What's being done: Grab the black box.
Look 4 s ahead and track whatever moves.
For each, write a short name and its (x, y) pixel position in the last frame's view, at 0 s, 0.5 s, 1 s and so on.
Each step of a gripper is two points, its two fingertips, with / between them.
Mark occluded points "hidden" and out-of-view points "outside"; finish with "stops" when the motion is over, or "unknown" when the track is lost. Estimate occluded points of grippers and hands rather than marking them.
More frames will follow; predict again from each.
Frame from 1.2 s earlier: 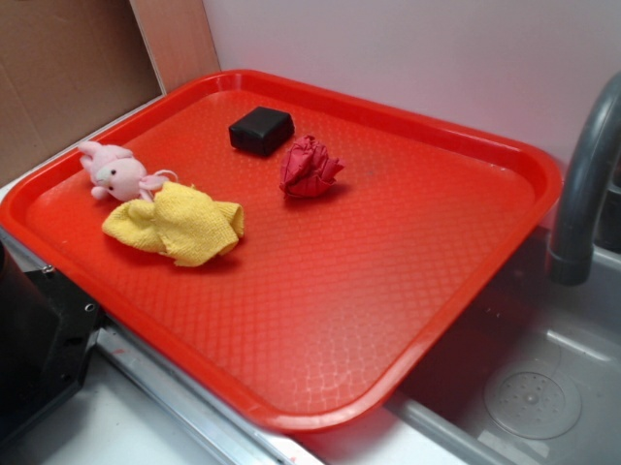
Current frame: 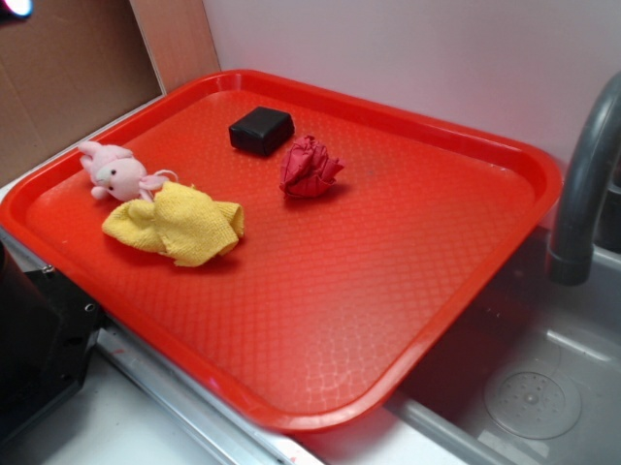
black box: (261, 131) (261, 131) (261, 131) (261, 131) (261, 131) (261, 131) (258, 115) (245, 70) (225, 28)
robot's right gripper: (34, 25)/outside (133, 57)/(213, 9) (197, 90)/(250, 44) (234, 122)/(273, 82) (239, 143)/(275, 105) (244, 157)/(280, 119) (246, 160)/(282, 126) (219, 86)/(286, 59) (180, 24)/(257, 14)

